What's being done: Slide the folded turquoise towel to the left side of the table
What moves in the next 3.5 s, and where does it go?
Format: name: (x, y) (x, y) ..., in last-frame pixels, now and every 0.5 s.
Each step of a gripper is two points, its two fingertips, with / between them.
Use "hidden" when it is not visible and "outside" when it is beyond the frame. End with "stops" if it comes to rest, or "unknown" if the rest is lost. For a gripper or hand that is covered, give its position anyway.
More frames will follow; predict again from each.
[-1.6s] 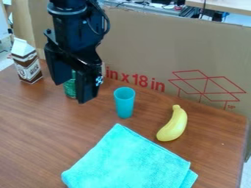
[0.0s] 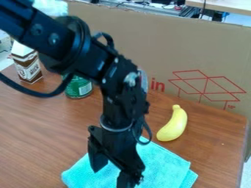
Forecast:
folded turquoise towel: (129, 172) (125, 173) (110, 169) (62, 154) (36, 145) (20, 139) (17, 138) (17, 138)
black robot gripper: (96, 172)/(124, 187) (92, 176)/(117, 187) (77, 172)/(100, 187) (32, 154)/(55, 167) (12, 131)/(30, 142) (2, 108)/(15, 118) (0, 91)/(11, 101) (0, 92)/(13, 101)

